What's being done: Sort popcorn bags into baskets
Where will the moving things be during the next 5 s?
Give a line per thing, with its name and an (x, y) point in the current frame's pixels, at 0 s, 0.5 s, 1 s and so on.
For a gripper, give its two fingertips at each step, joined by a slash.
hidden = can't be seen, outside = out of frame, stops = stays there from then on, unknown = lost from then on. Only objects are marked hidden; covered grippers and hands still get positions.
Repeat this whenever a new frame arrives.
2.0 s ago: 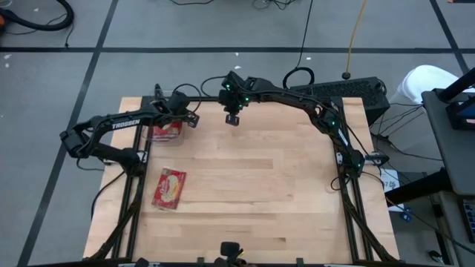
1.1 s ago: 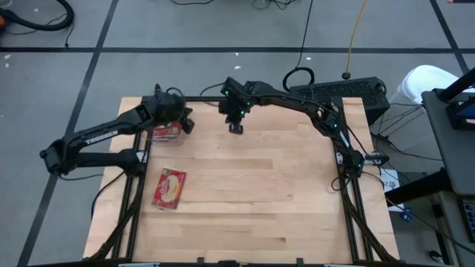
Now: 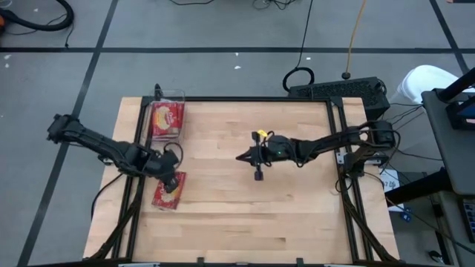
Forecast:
red popcorn bag: (169, 189) (177, 189) (191, 189) (194, 189) (194, 188) (194, 187) (198, 188) (203, 187) (205, 182) (207, 177) (215, 159)
robot's left gripper: (176, 174)/(176, 175) (176, 177)/(177, 178) (212, 189)/(212, 190) (180, 188)/(181, 189) (175, 187)/(175, 188) (177, 183)/(178, 184) (181, 184)/(181, 185) (184, 184)/(185, 185) (188, 184)/(188, 185) (191, 184)/(192, 185) (193, 175)/(193, 176)
robot's right gripper: (236, 158)/(236, 158) (237, 173)/(237, 173) (240, 180)/(240, 180) (227, 186)/(227, 179) (218, 184)/(217, 176) (219, 189)/(214, 182) (217, 192)/(212, 187) (225, 189)/(219, 186) (221, 189)/(216, 186) (218, 186)/(218, 186) (223, 163)/(223, 163)

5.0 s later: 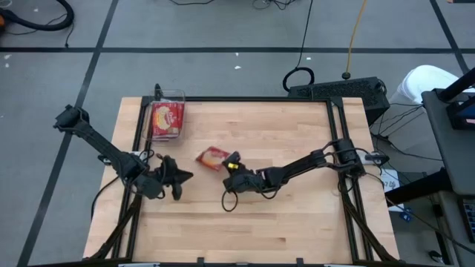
red popcorn bag: (215, 159) (218, 156) (218, 156) (217, 158) (216, 155) (217, 150) (221, 156) (222, 156) (223, 154) (233, 144) (238, 139)
robot's left gripper: (193, 175)/(193, 176) (200, 173)/(204, 177) (205, 169)/(210, 175) (207, 157)/(209, 169) (211, 157)/(211, 158) (214, 153)/(214, 153) (214, 157)/(214, 158) (216, 157)/(216, 158) (213, 148)/(214, 153) (214, 141)/(219, 156) (234, 135)/(237, 147)
robot's right gripper: (223, 163)/(223, 163) (225, 157)/(225, 157) (225, 157)/(225, 157) (223, 160)/(223, 160) (222, 158)/(222, 158) (230, 153)/(230, 150) (247, 158)/(249, 147) (231, 154)/(233, 142) (231, 150)/(231, 149) (247, 139)/(247, 139) (250, 135)/(250, 134)

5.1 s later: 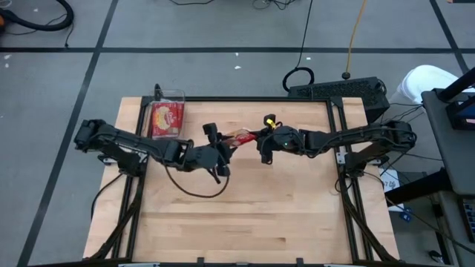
red popcorn bag: (238, 138) (238, 139) (223, 130) (183, 112) (168, 112) (166, 116) stops
robot's left gripper: (234, 136)/(237, 147) (233, 142)/(233, 142) (218, 133)/(218, 134) (185, 117)/(185, 117) (166, 115)/(167, 115) (164, 120)/(164, 120) (162, 127)/(164, 131) (160, 126)/(165, 135) (157, 124)/(162, 133) (164, 123)/(171, 131) (200, 119)/(204, 124)
robot's right gripper: (250, 134)/(250, 134) (249, 136)/(249, 135) (256, 133)/(258, 125) (261, 147)/(262, 140) (261, 148)/(262, 140) (261, 148)/(262, 140) (261, 148)/(262, 140) (262, 148)/(263, 141) (262, 148)/(263, 141) (262, 149)/(263, 141) (266, 147)/(267, 140)

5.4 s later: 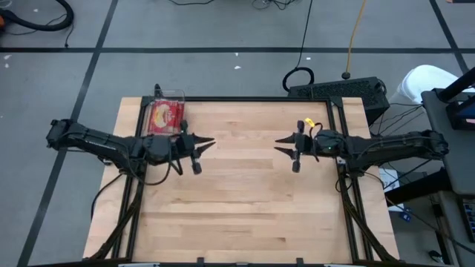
robot's left gripper: (215, 139)/(216, 142) (215, 153)/(215, 153) (210, 167)/(210, 167) (204, 168)/(204, 169) (200, 169)/(200, 169) (197, 165)/(197, 165) (195, 163)/(195, 163) stops
robot's right gripper: (274, 146)/(275, 141) (280, 152)/(280, 151) (284, 155)/(284, 155) (291, 155)/(291, 155) (294, 156)/(294, 156) (299, 153)/(299, 153) (297, 151)/(297, 151) (297, 153)/(297, 153) (297, 153)/(297, 153) (297, 158)/(297, 158) (297, 161)/(297, 161)

